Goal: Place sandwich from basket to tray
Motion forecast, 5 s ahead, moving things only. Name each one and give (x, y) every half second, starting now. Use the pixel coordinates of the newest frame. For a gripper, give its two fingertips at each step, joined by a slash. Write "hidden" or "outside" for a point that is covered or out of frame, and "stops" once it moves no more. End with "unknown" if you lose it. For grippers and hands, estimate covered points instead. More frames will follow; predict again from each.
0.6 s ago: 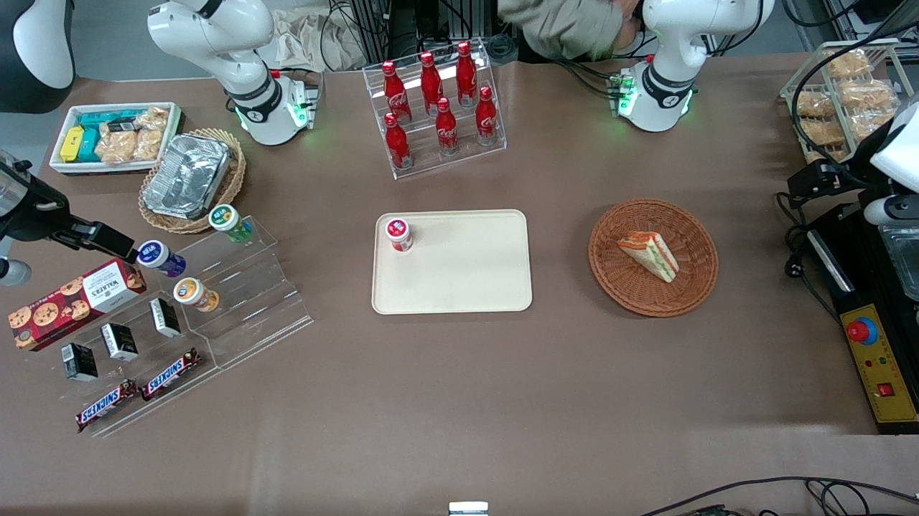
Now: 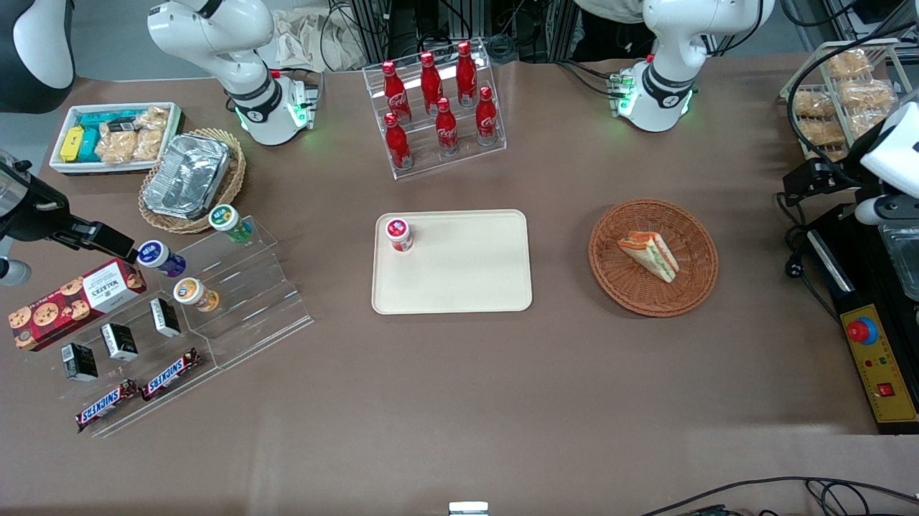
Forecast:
triangular wrapped sandwich: (650, 254) (650, 254) (650, 254) (650, 254) (650, 254) (650, 254) (651, 254) (652, 257) (670, 242) stops
gripper: (787, 202)/(850, 200) (758, 196)/(815, 195) (710, 204)/(755, 201) (682, 228)/(716, 212) (666, 250)/(691, 226) (650, 253)/(673, 227) (645, 259)/(665, 234) (647, 257)/(656, 246) (669, 239)/(674, 234) (699, 232)/(705, 227) (708, 229)/(714, 225)

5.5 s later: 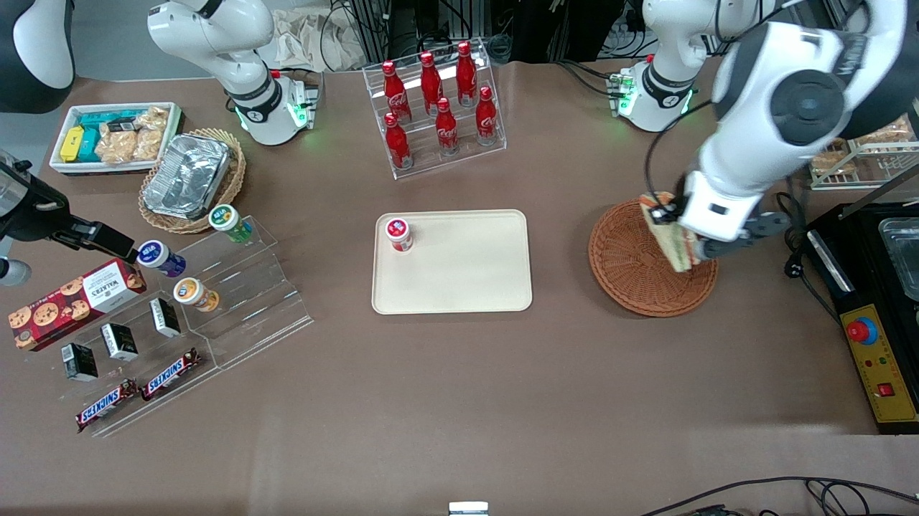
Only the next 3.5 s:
triangular wrapped sandwich: (671, 235) (608, 245) (549, 265) (518, 270) (510, 273) stops
gripper: (667, 221)/(674, 218) (600, 221)/(608, 219) (542, 244)/(549, 243) (511, 255)/(517, 255) (503, 256)/(509, 256) (498, 262)/(513, 262) (507, 272)/(547, 268) (604, 257)/(653, 255)

